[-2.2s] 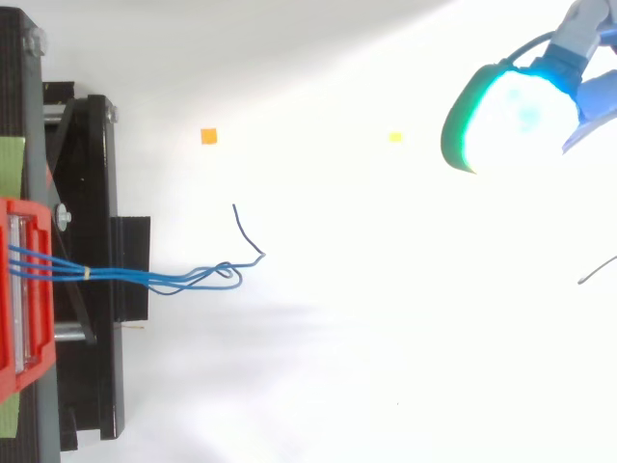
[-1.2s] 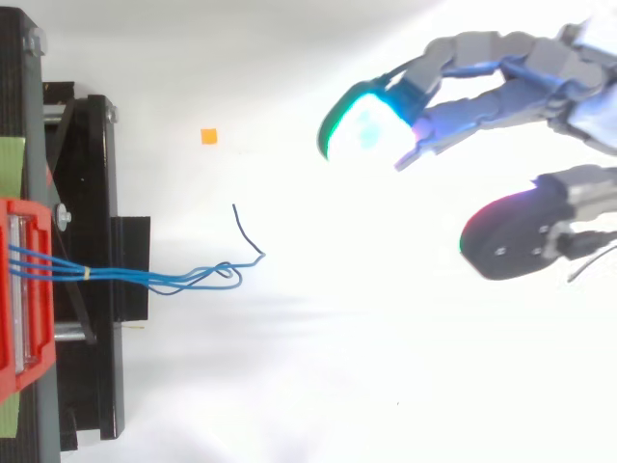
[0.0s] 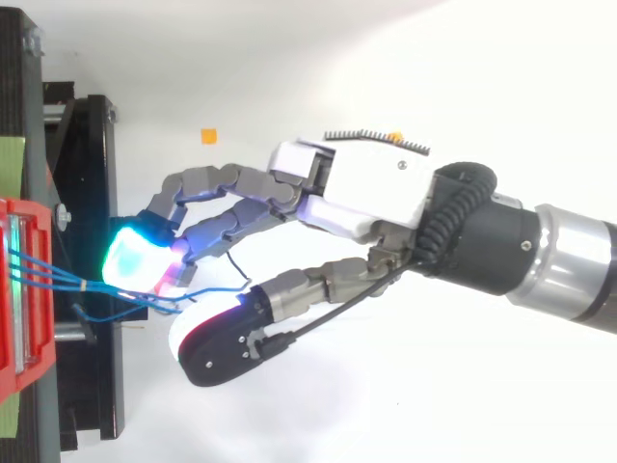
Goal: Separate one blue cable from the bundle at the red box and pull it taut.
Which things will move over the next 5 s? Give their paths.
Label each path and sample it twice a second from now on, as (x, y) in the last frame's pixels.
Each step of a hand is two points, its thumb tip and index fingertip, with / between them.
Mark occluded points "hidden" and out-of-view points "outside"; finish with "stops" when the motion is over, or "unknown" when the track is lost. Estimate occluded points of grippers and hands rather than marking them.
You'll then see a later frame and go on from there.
blue cable: (125, 294) (141, 287) (143, 287) (143, 289) (143, 300) (144, 297) (144, 294) (145, 292) (146, 299) (148, 308) (150, 318)
blue cable: (149, 285) (154, 279) (154, 277) (156, 276) (156, 291) (156, 288) (155, 284) (155, 282) (155, 289) (156, 296) (157, 307)
blue cable: (120, 293) (137, 284) (140, 283) (141, 285) (139, 298) (140, 294) (140, 290) (141, 288) (141, 294) (142, 302) (144, 311)
robot hand: (179, 342)/(125, 284) (147, 320)/(99, 285) (135, 323)/(85, 290) (122, 353)/(79, 321) (122, 381)/(82, 349) (124, 361)/(91, 336) (126, 340)/(100, 323) (128, 318)/(107, 309) (124, 319)/(104, 314) (124, 326)/(106, 326) (130, 343)/(110, 335)

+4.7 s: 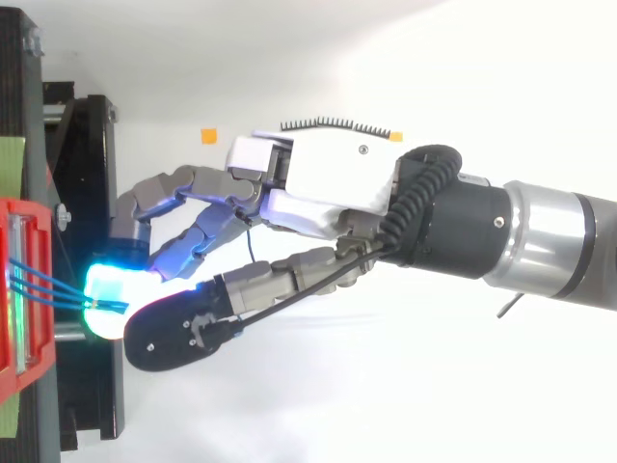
blue cable: (148, 311) (150, 323) (150, 324) (154, 319) (158, 314) (156, 317) (152, 323) (152, 326) (153, 329) (160, 327) (159, 326)
blue cable: (156, 297) (157, 313) (155, 313) (159, 310) (163, 306) (162, 311) (160, 318) (158, 324) (159, 329) (167, 319) (163, 316)
blue cable: (143, 305) (145, 315) (145, 317) (148, 310) (151, 303) (149, 302) (148, 303) (148, 306) stops
robot hand: (126, 326)/(110, 329) (133, 354)/(111, 340) (129, 350)/(110, 343) (126, 344)/(114, 341) (123, 337)/(119, 339) (133, 356)/(121, 339) (142, 376)/(121, 339) (137, 374)/(121, 344) (138, 380)/(123, 348) (131, 369)/(129, 349) (126, 359)/(131, 348)

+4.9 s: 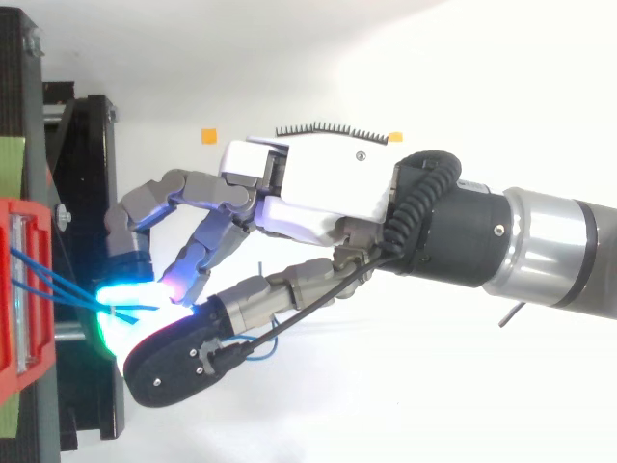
blue cable: (162, 316) (166, 316) (169, 315) (168, 315) (164, 321) (162, 322) (161, 318) (160, 322) (161, 329) (166, 325) (169, 320)
robot hand: (125, 359)/(130, 348) (129, 359)/(133, 346) (129, 352)/(136, 344) (126, 349)/(137, 346) (130, 366)/(138, 350) (131, 368)/(135, 349) (126, 358)/(127, 345) (128, 364)/(127, 346) (141, 386)/(135, 349) (137, 377)/(138, 348) (125, 357)/(139, 347)

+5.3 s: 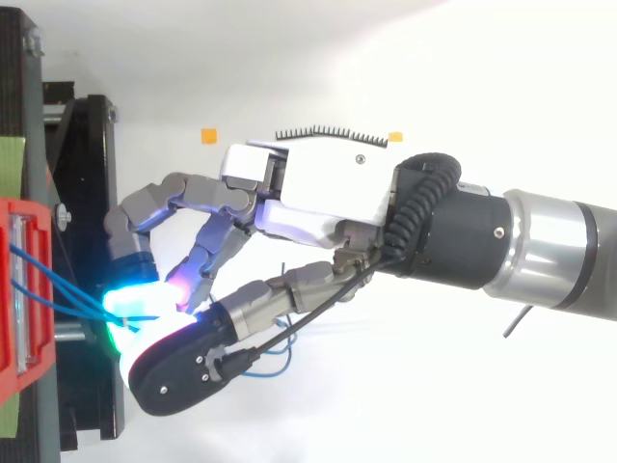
blue cable: (164, 337) (156, 342) (156, 343) (156, 342) (151, 349) (154, 350) (155, 350) (155, 352) (155, 354) (154, 351) (153, 347)
blue cable: (167, 323) (157, 342) (148, 371) (152, 379) (148, 382) (147, 382) stops
blue cable: (156, 318) (151, 323) (151, 325) (151, 325) (148, 332) (150, 330) (150, 330) (150, 331) (149, 333) (151, 323) (153, 311)
robot hand: (129, 368)/(141, 350) (157, 407)/(143, 351) (154, 401)/(143, 351) (134, 375)/(141, 351) (146, 390)/(142, 350) (135, 368)/(143, 350) (132, 365)/(143, 351) (134, 368)/(143, 352) (136, 372)/(144, 354) (131, 362)/(141, 351) (124, 348)/(138, 347)

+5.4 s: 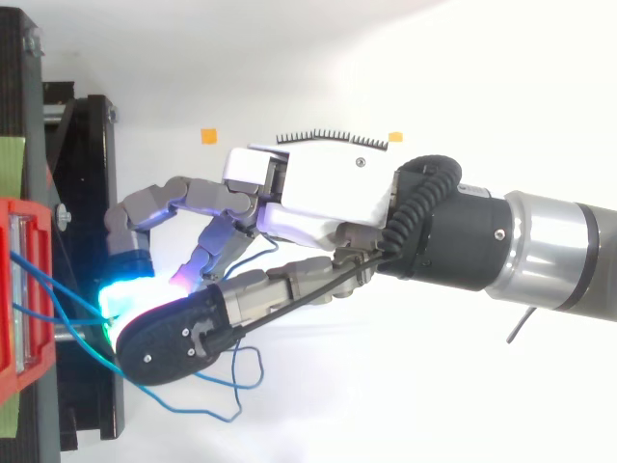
blue cable: (152, 343) (151, 350) (150, 355) (153, 357) (150, 355) (151, 356) (151, 358) (149, 359) (150, 361) (152, 357) (147, 360)
blue cable: (154, 301) (160, 307) (165, 312) (167, 315) (166, 315) (166, 318) (167, 321) (167, 323) (163, 321) (168, 318) (169, 319)
robot hand: (119, 338)/(135, 343) (134, 366)/(141, 348) (144, 386)/(147, 352) (139, 378)/(148, 351) (158, 398)/(151, 352) (150, 391)/(150, 353) (145, 385)/(150, 354) (149, 392)/(147, 357) (138, 374)/(145, 355) (146, 386)/(151, 354) (147, 384)/(150, 356)

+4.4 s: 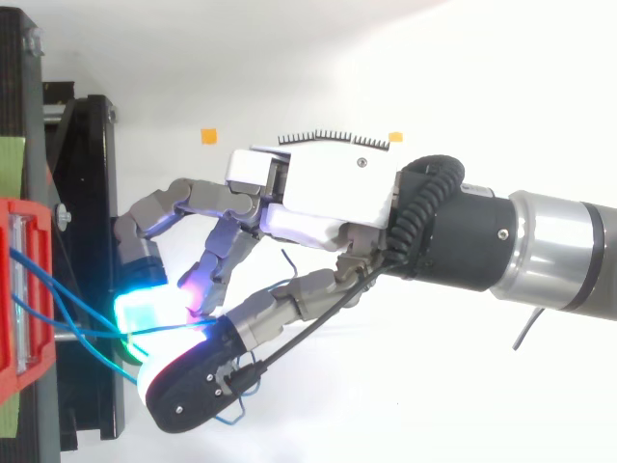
blue cable: (152, 356) (148, 359) (144, 363) (141, 365) (140, 365) (138, 364) (141, 361) (153, 347) (165, 333) (189, 325) (223, 321)
blue cable: (146, 378) (143, 382) (140, 386) (138, 388) (137, 388) (136, 389) (137, 388) (139, 383) (140, 377) (142, 357) (144, 328)
blue cable: (168, 318) (169, 319) (170, 320) (170, 320) (167, 321) (165, 324) (159, 321) (147, 307) (135, 292) (127, 289) (131, 283)
robot hand: (146, 386)/(151, 353) (147, 385)/(150, 356) (148, 384)/(149, 358) (145, 378)/(147, 359) (137, 367)/(141, 358) (130, 365)/(136, 357) (127, 361)/(138, 355) (135, 361)/(149, 358) (143, 361)/(159, 360) (174, 364)/(192, 364) (245, 362)/(259, 361)

